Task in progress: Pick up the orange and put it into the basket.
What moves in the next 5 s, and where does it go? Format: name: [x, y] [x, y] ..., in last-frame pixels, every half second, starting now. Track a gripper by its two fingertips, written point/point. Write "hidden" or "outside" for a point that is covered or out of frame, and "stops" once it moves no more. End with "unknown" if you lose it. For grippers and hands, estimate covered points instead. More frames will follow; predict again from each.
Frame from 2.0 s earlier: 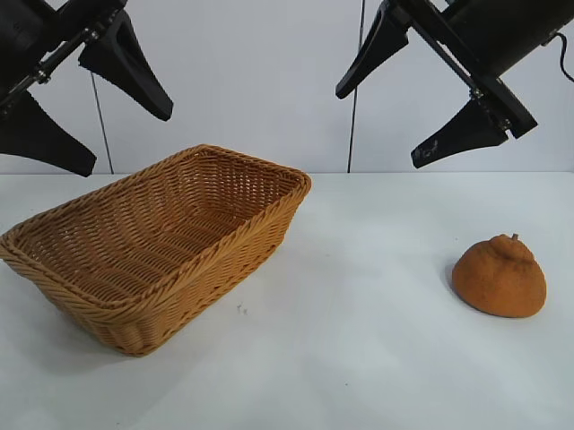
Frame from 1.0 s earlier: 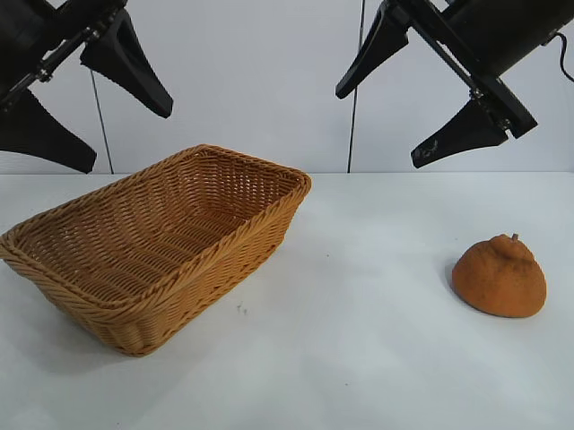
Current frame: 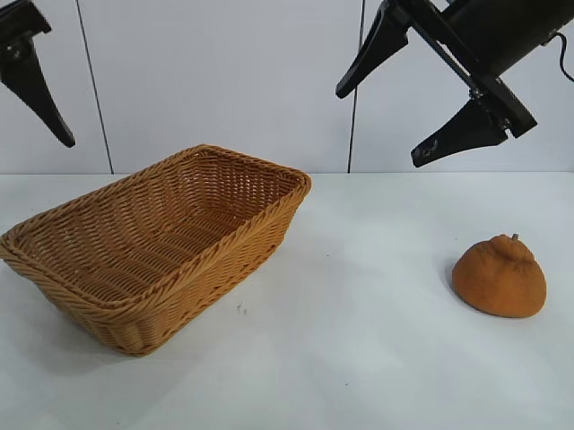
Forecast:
woven wicker basket: [156, 245] [156, 245] [157, 246] [177, 241] [218, 192] [231, 220] [231, 231] [246, 267] stops
robot's left gripper: outside/[49, 160] outside/[61, 240] [25, 337]/[84, 299] [57, 316]/[65, 310] [98, 217]/[106, 213] [110, 215]/[118, 213] [115, 214]/[123, 213] [135, 269]/[142, 267] [121, 261]/[163, 251] [26, 150]/[75, 151] outside

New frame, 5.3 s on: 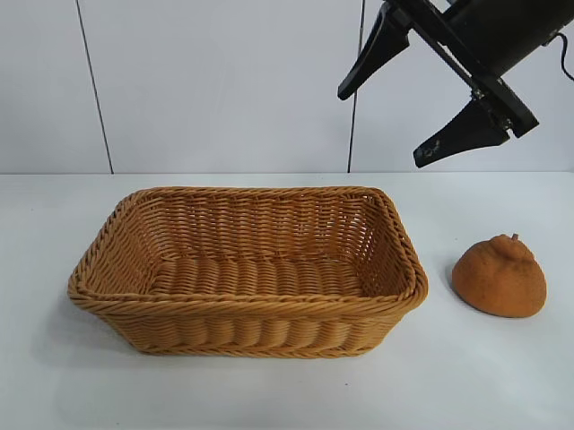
orange with knobbed top: [499, 277] [499, 277] [499, 277] [499, 277] [499, 277] [502, 261] [516, 204] [529, 147] [375, 135] [285, 210] [268, 262]
robot's right gripper: [357, 118]/[403, 158] [357, 118]/[403, 158] [366, 116]/[414, 151] [466, 124]/[527, 135] [495, 193]/[556, 204] [479, 279]/[536, 289] [511, 271]/[516, 272] [529, 156]/[535, 157] [375, 134]/[380, 136] [258, 207]/[264, 208] [253, 268]/[283, 267]

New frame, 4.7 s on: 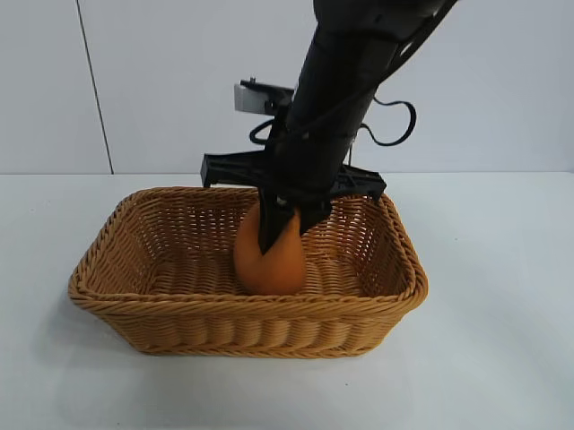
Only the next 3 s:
orange with knobbed top: [270, 249] [267, 269] stops
robot's right gripper: [267, 252]/[272, 252] [249, 260]/[298, 258] [270, 142]/[322, 138] [383, 120]/[433, 117] [509, 114]/[561, 115] outside outside

